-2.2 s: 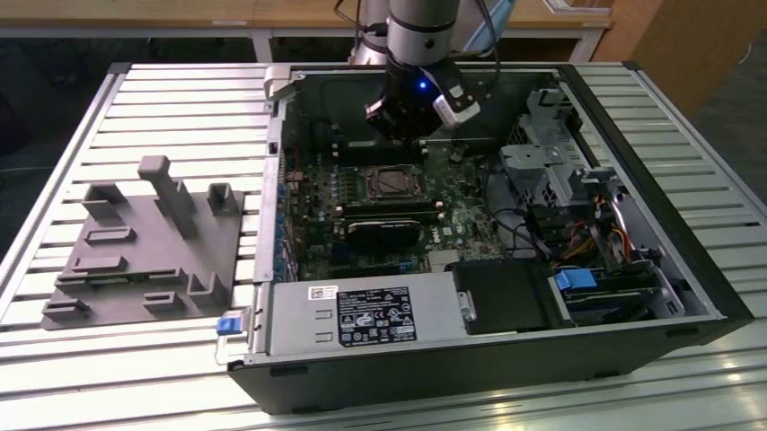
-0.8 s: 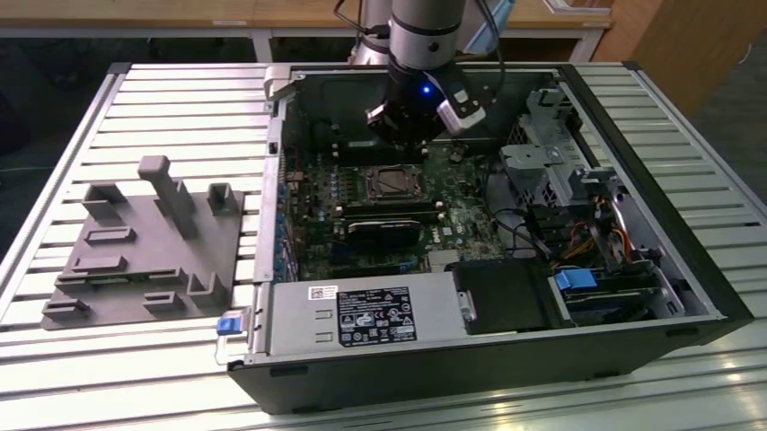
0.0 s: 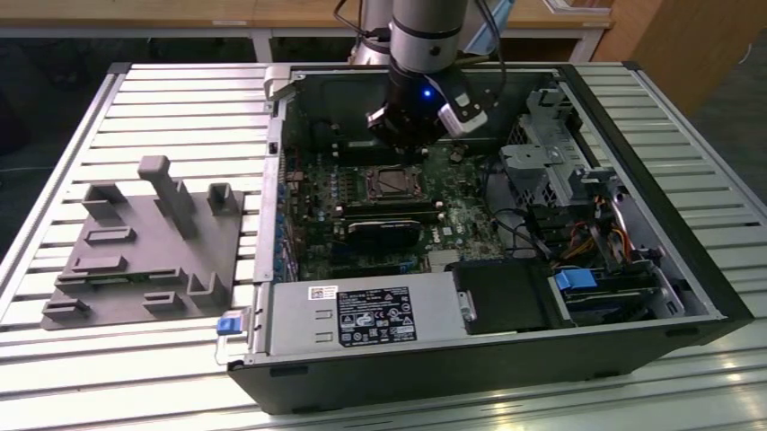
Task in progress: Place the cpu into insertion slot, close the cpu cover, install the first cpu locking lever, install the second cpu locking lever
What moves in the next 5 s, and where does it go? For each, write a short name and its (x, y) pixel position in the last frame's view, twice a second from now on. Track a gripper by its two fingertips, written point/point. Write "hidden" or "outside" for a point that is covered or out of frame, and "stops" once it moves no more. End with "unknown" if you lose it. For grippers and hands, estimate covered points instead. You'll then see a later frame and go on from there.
gripper: (406, 170)/(406, 170) (406, 171)/(406, 171) (407, 168)/(406, 168) (407, 168)/(406, 168) (407, 171)/(407, 171) (408, 174)/(408, 174) (409, 176)/(408, 176) (409, 175)/(409, 175) (410, 180)/(409, 180) (409, 180)/(409, 180) (410, 186)/(409, 186)

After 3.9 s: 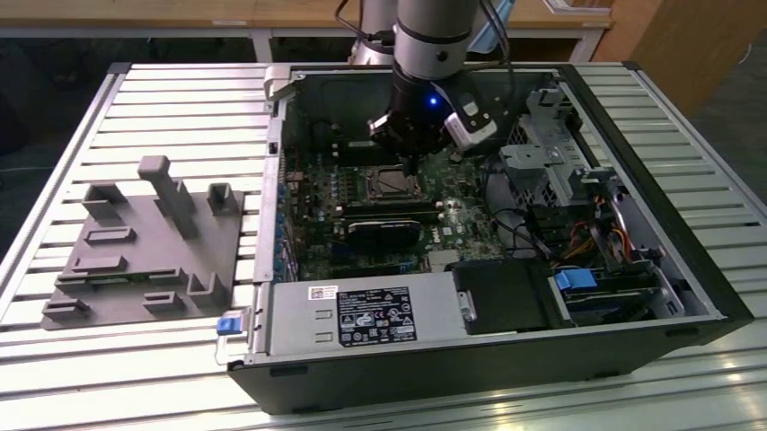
gripper: (410, 179)/(409, 179) (409, 180)/(409, 180) (410, 185)/(409, 185) (410, 188)/(409, 188) (409, 192)/(408, 192) (404, 195)/(404, 195) (399, 195)/(399, 195) (399, 196)/(399, 196) stops

